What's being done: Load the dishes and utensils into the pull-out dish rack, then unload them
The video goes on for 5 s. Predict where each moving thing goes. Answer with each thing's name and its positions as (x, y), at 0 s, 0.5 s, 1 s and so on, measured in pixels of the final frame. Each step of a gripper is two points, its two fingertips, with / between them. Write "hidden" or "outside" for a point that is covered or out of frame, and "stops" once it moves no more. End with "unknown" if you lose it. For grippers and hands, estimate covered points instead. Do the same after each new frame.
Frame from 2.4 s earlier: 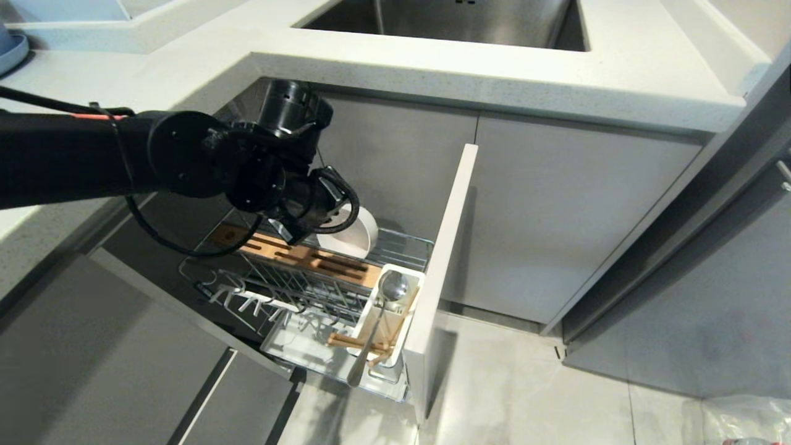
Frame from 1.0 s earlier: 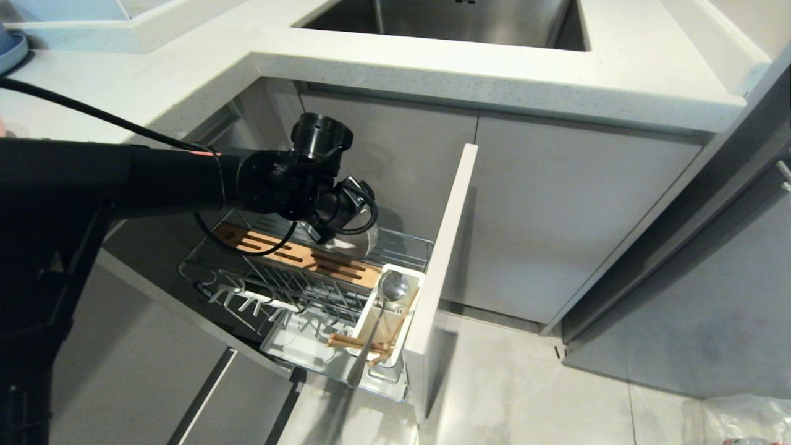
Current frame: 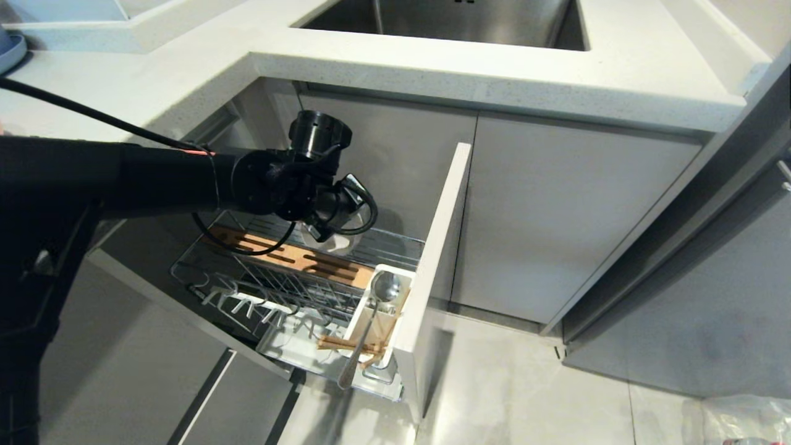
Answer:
white bowl: (335, 225) (318, 216) (266, 150) hidden hidden hidden hidden hidden hidden hidden hidden
robot's left gripper: (351, 212)/(352, 211) (343, 185)/(344, 184) (311, 118)/(312, 117) outside outside outside outside outside outside outside outside

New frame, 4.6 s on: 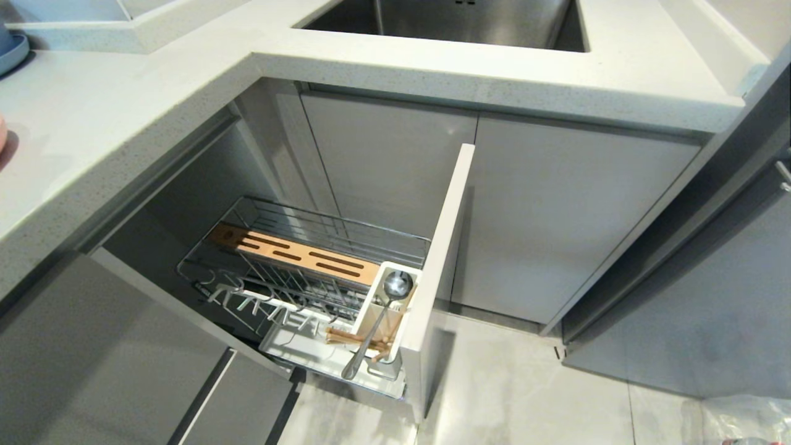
robot's left gripper: outside outside outside (104, 102)/(104, 100) (292, 280)/(293, 279) (322, 314)/(323, 313) (303, 322)/(341, 305) (307, 341)/(361, 316) (309, 356)/(369, 329) (312, 365)/(375, 335) (311, 368)/(375, 337)

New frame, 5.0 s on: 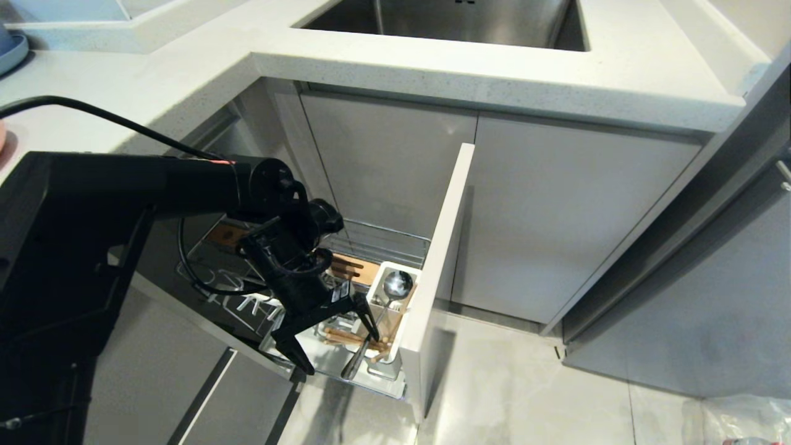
wooden chopstick: (357, 340) (357, 340) (354, 341) (350, 343) (346, 336) (342, 327) (336, 319) (329, 308) (320, 302) (290, 275) (250, 237)
robot's left gripper: (311, 368)/(375, 337) (314, 368)/(371, 340) (343, 354)/(348, 352) (343, 356)/(348, 354) (341, 346)/(345, 343) (338, 337)/(343, 334) (333, 329)/(337, 326) (325, 319)/(329, 316) (315, 313)/(320, 310) (301, 304)/(306, 301) (259, 256)/(264, 251)

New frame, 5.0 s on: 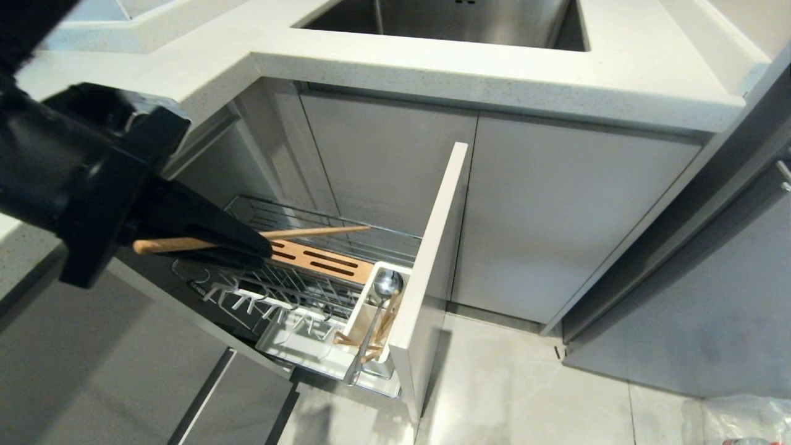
robot's left gripper: (259, 256)/(264, 251) (50, 90)/(47, 78) outside outside outside outside outside outside outside outside outside

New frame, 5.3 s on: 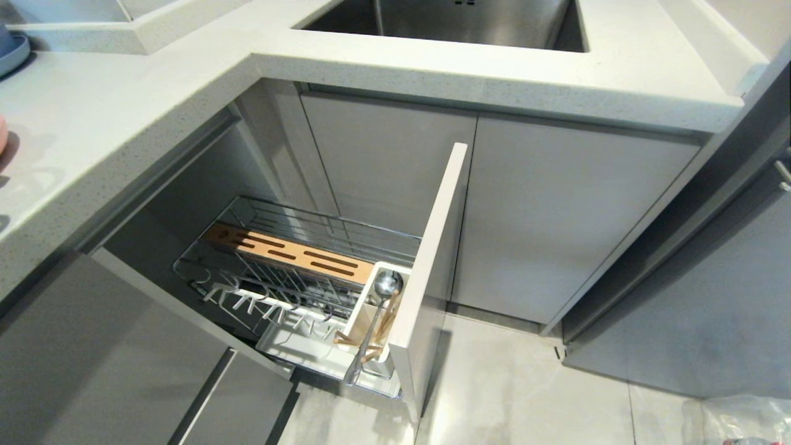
robot's left gripper: outside outside outside outside outside (29, 36)/(30, 34) (201, 171)/(202, 170) (282, 276)/(303, 262) (298, 320)/(346, 291) (310, 349)/(368, 314) (313, 360)/(375, 324)

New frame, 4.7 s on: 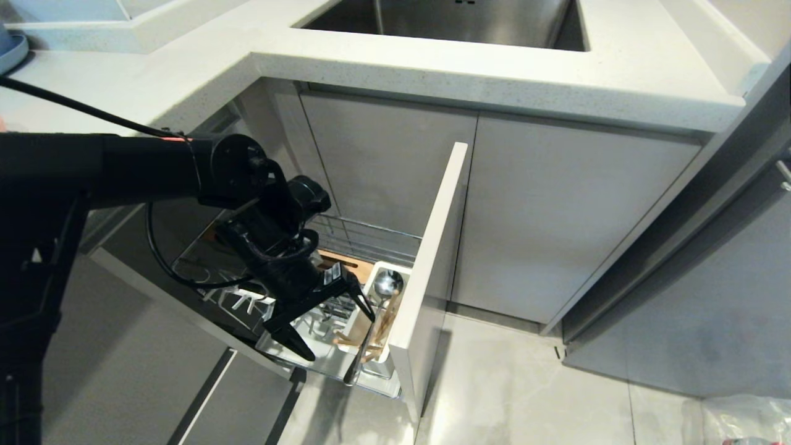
wooden chopstick: (358, 345) (358, 345) (358, 345) (358, 345) (358, 345) (358, 345) (357, 345) (354, 344) (350, 341) (348, 334) (343, 317)
robot's left gripper: (312, 354)/(371, 318) (312, 362)/(374, 326) (308, 365)/(372, 328) (284, 377)/(353, 341) (287, 381)/(356, 344) (291, 389)/(362, 351) (294, 392)/(364, 355) (324, 380)/(343, 371) (333, 379)/(339, 376) (327, 365)/(332, 362) (320, 353)/(325, 349)

